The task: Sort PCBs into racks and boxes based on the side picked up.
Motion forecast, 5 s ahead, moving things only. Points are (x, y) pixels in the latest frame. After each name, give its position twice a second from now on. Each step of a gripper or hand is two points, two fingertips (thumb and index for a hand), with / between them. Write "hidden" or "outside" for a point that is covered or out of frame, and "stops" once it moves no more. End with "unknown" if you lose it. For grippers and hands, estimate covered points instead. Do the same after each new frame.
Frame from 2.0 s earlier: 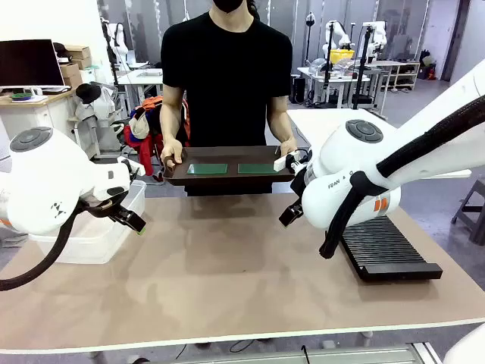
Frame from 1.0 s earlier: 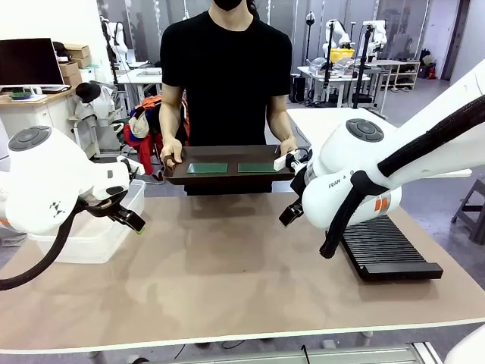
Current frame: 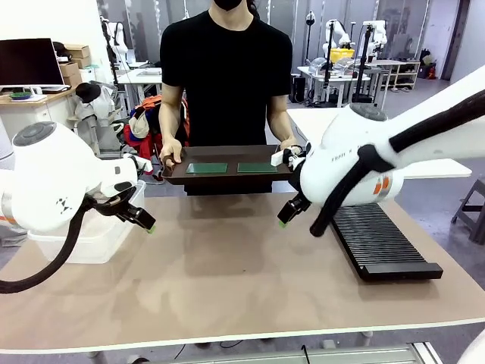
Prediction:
brown tray: (231, 165) (232, 164) (232, 164) (232, 163) (232, 163) (232, 163) (232, 163) (233, 163) (230, 162) (227, 158) (211, 158)
green circuit board: (258, 168) (258, 167) (258, 167) (258, 166) (258, 166) (258, 166) (258, 166) (258, 167) (256, 167) (259, 143) (273, 130)
green circuit board: (208, 168) (208, 168) (208, 167) (208, 166) (208, 166) (208, 166) (208, 167) (208, 167) (208, 163) (204, 160) (189, 160)
left gripper: (153, 231)/(154, 213) (142, 202)/(142, 187) (120, 157)/(124, 146) (119, 155)/(123, 145) (115, 140)/(118, 131) (115, 127)/(118, 119) (120, 122)/(122, 115) (125, 117)/(126, 110) stops
right gripper: (281, 225)/(284, 210) (278, 190)/(281, 177) (286, 135)/(289, 126) (285, 130)/(288, 121) (293, 114)/(295, 106) (299, 102)/(301, 96) (300, 100)/(302, 94) stops
hand on the left: (180, 161)/(172, 165) (180, 161)/(173, 165) (180, 160)/(173, 164) (181, 160)/(173, 164) (181, 160)/(173, 163) (181, 159)/(173, 163) (181, 160)/(174, 164) (182, 160)/(174, 164) (180, 155)/(172, 159) (178, 153)/(169, 157) (164, 154)/(154, 158)
hand on the right: (282, 160)/(290, 164) (283, 159)/(290, 163) (283, 159)/(290, 163) (283, 159)/(291, 162) (283, 158)/(291, 162) (283, 159)/(290, 163) (283, 159)/(291, 163) (283, 159)/(291, 164) (262, 165)/(256, 170) (266, 140)/(269, 143) (276, 126)/(283, 128)

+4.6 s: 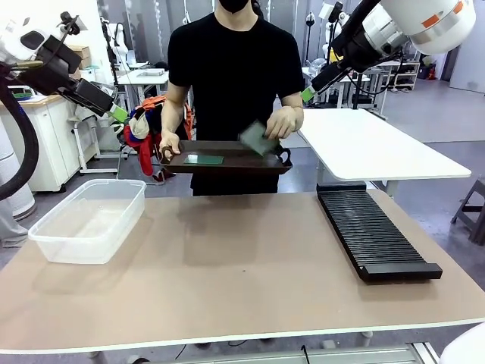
brown tray: (227, 158) (207, 158) (186, 159) (180, 162) (195, 163) (207, 163) (209, 163) stops
green circuit board: (259, 138) (276, 127) (293, 117) (289, 127) (287, 127) (286, 127) (289, 126) (292, 125) (295, 125) stops
green circuit board: (204, 159) (185, 161) (166, 162) (159, 166) (174, 166) (186, 167) (188, 166) stops
right gripper: (302, 97)/(303, 93) (302, 97)/(303, 93) (302, 97)/(303, 93) (302, 97)/(303, 93) (301, 97)/(305, 96) (302, 97)/(308, 101) (305, 99)/(317, 110) (309, 101)/(325, 118) (309, 103)/(327, 128) (306, 107)/(318, 136) (303, 107)/(311, 136)
hand on the left: (178, 152)/(169, 157) (161, 154)/(151, 158) (143, 156)/(133, 159) (136, 159)/(126, 162) (150, 159)/(140, 162) (162, 158)/(152, 162) (164, 158)/(154, 162) stops
hand on the right: (267, 135)/(271, 138) (278, 124)/(286, 126) (289, 114)/(300, 113) (286, 124)/(299, 123) (284, 123)/(297, 121) (283, 122)/(296, 120) (286, 121)/(299, 119) (289, 121)/(302, 119) stops

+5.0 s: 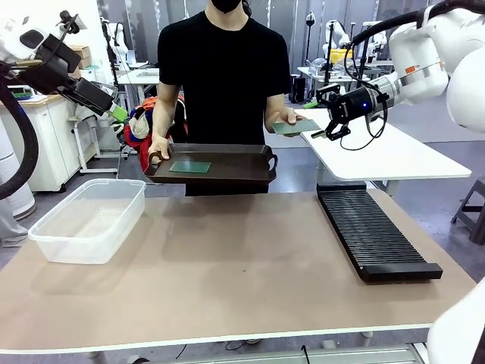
brown tray: (211, 164) (210, 165) (209, 167) (209, 166) (210, 166) (207, 166) (214, 165) (226, 160) stops
green circuit board: (296, 127) (295, 126) (295, 125) (295, 126) (296, 126) (295, 125) (295, 124) (306, 115) (333, 106) (345, 104) (355, 109)
green circuit board: (190, 167) (189, 168) (187, 169) (188, 169) (189, 169) (186, 170) (192, 168) (203, 162) stops
right gripper: (303, 107)/(311, 136) (302, 114)/(306, 129) (301, 120)/(302, 124) (301, 119)/(302, 124) (301, 119)/(302, 124) (301, 119)/(302, 124) (301, 119)/(302, 124) (311, 107)/(313, 110) (339, 94)/(340, 96) (353, 92)/(354, 93) (363, 96)/(364, 97)
hand on the left: (167, 158)/(157, 162) (165, 159)/(156, 162) (165, 159)/(155, 163) (166, 160)/(156, 163) (167, 160)/(157, 163) (160, 161)/(151, 165) (165, 161)/(156, 165) (178, 155)/(169, 159) stops
hand on the right: (293, 123)/(305, 120) (291, 122)/(303, 120) (290, 121)/(301, 121) (291, 121)/(301, 123) (293, 121)/(302, 125) (268, 152)/(272, 158) (271, 156)/(274, 163) (282, 155)/(286, 160) stops

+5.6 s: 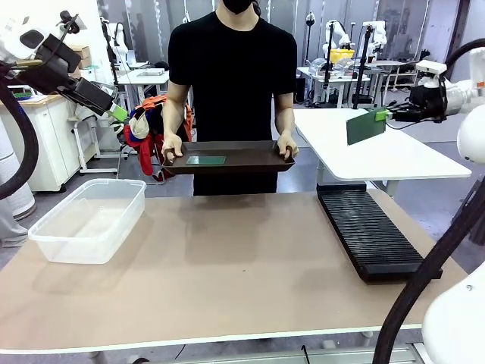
green circuit board: (366, 127) (376, 139) (372, 139) (366, 154) (364, 172) (360, 182) (354, 189) (352, 191) (352, 193) stops
right gripper: (375, 116)/(375, 115) (385, 130)/(384, 127) (381, 130)/(380, 128) (373, 145)/(373, 143) (371, 163)/(370, 160) (366, 174)/(365, 172) (362, 180)/(361, 178) (359, 183)/(358, 181) (359, 186)/(358, 184) stops

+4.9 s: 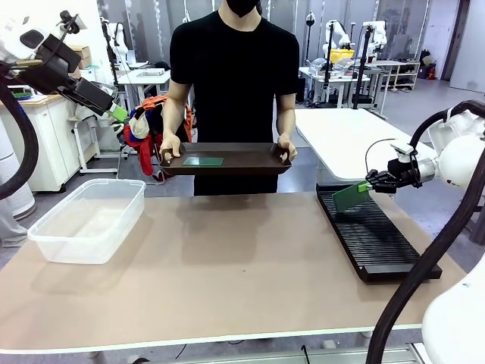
right gripper: (358, 189)/(358, 187) (358, 189)/(358, 187) (359, 189)/(358, 187) (362, 190)/(358, 186) (367, 193)/(358, 184) (372, 195)/(358, 182) (377, 180)/(360, 167) (375, 180)/(358, 167) (370, 171)/(353, 159) (358, 157)/(345, 145) (351, 149)/(344, 136)

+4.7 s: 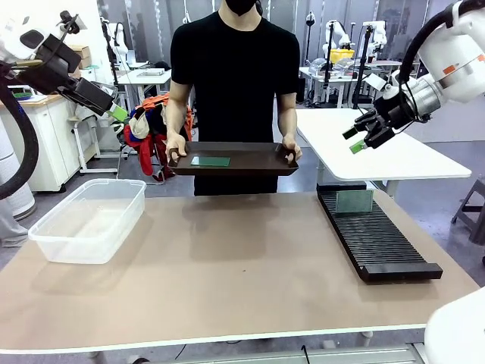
brown tray: (233, 158) (232, 158) (231, 158) (231, 158) (232, 158) (230, 158) (233, 160) (216, 163) (199, 165) (201, 162) (205, 159)
green circuit board: (211, 161) (209, 161) (208, 161) (209, 161) (209, 161) (208, 162) (213, 156) (267, 142) (306, 127) (307, 122) (308, 121)
right gripper: (351, 150)/(343, 136) (351, 149)/(344, 136) (347, 132)/(347, 121) (343, 118)/(347, 106) (342, 114)/(347, 101) stops
hand on the left: (184, 155)/(175, 158) (184, 154)/(174, 158) (183, 154)/(174, 158) (184, 154)/(174, 158) (184, 154)/(175, 158) (183, 155)/(174, 158) (187, 155)/(177, 159) (172, 155)/(162, 159) (157, 157)/(147, 160) (157, 156)/(146, 159) (161, 154)/(150, 158)
hand on the right: (288, 147)/(289, 160) (287, 146)/(288, 159) (286, 146)/(288, 159) (284, 152)/(289, 160) (283, 157)/(291, 160) (279, 152)/(305, 151) (234, 154)/(234, 158) (268, 139)/(272, 143) (298, 124)/(309, 127) (297, 118)/(308, 121) (299, 117)/(310, 118)

